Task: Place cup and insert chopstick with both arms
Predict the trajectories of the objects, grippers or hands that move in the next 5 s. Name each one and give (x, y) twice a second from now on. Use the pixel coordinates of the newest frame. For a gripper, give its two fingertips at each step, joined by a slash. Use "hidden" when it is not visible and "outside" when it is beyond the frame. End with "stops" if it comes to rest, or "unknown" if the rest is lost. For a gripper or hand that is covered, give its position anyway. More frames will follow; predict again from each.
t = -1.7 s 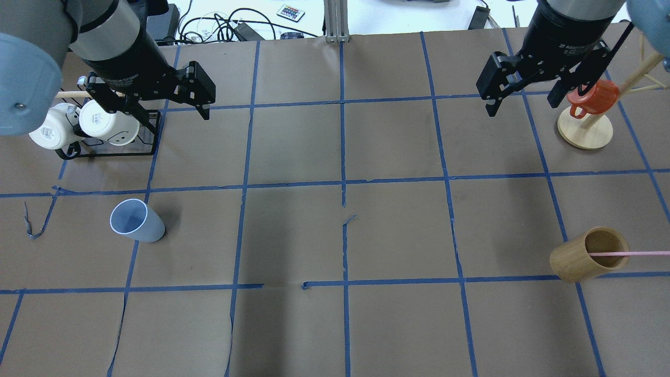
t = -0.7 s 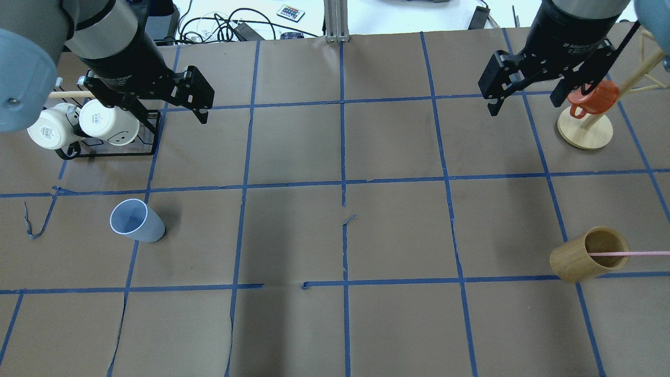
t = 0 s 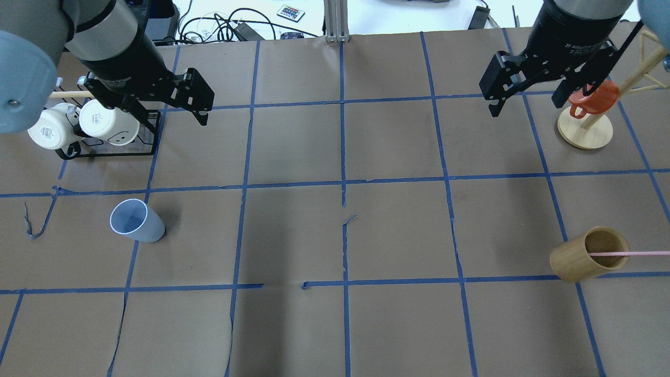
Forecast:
light blue cup: (137, 221) (137, 221) (137, 221) (137, 221) (137, 221) (137, 221) (137, 221) (142, 219) (181, 212) (247, 205) (303, 222)
robot's left gripper: (148, 120)/(203, 120) (146, 121)/(201, 122) (112, 132)/(164, 136) (66, 176)/(110, 177) (68, 204)/(109, 201) (84, 219)/(121, 215) (102, 224)/(130, 221) (123, 226)/(125, 225) (156, 217)/(158, 216) (227, 212)/(230, 211) (298, 230)/(300, 230)
robot's right gripper: (495, 111)/(553, 104) (494, 111)/(552, 104) (494, 112)/(552, 104) (506, 121)/(564, 113) (573, 159)/(629, 147) (640, 225)/outside (651, 252)/outside (660, 263)/outside (661, 269)/outside (662, 271)/outside (664, 273)/outside

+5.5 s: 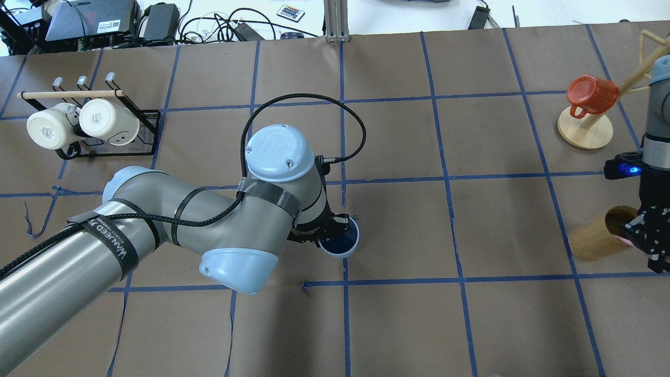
pink chopstick: (624, 240) (617, 243) (610, 238) (609, 230) (601, 190) (581, 148) (487, 136) (398, 128) (374, 154) (351, 179) (346, 197)
bamboo holder cup: (606, 234) (589, 229) (583, 227) (580, 226) (576, 216) (572, 204) stops
robot's left gripper: (319, 242)/(322, 241) (325, 240)/(327, 240) (326, 241)/(328, 240) (322, 242)/(332, 240) (309, 221)/(343, 215) (246, 162)/(293, 156) (178, 142)/(228, 141) (152, 145)/(204, 144) stops
robot's right gripper: (655, 270)/(662, 269) (637, 268)/(642, 267) (624, 265)/(630, 265) (629, 255)/(634, 256) (638, 212)/(644, 213) (593, 173)/(599, 174) (474, 140)/(479, 144) (379, 124)/(382, 130) (344, 142)/(346, 147) (333, 166)/(335, 171) (331, 182)/(333, 187)

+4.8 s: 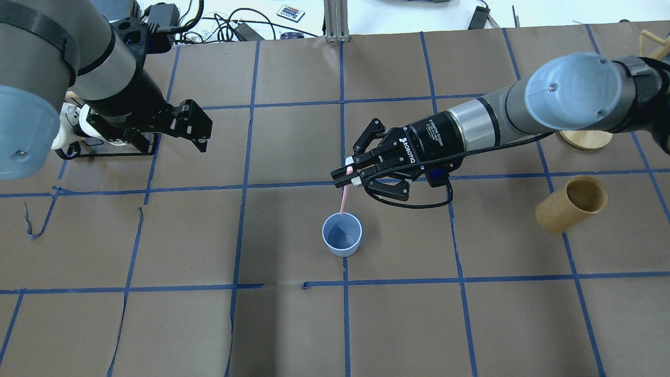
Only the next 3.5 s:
pink chopstick: (345, 191) (347, 204) (353, 245) stops
robot's right gripper: (332, 175)/(334, 181) (331, 184)/(333, 190) (330, 165)/(344, 203) (366, 139)/(396, 178) (457, 131)/(513, 153) (485, 111)/(543, 117) (483, 112)/(540, 112) (462, 115)/(519, 113)

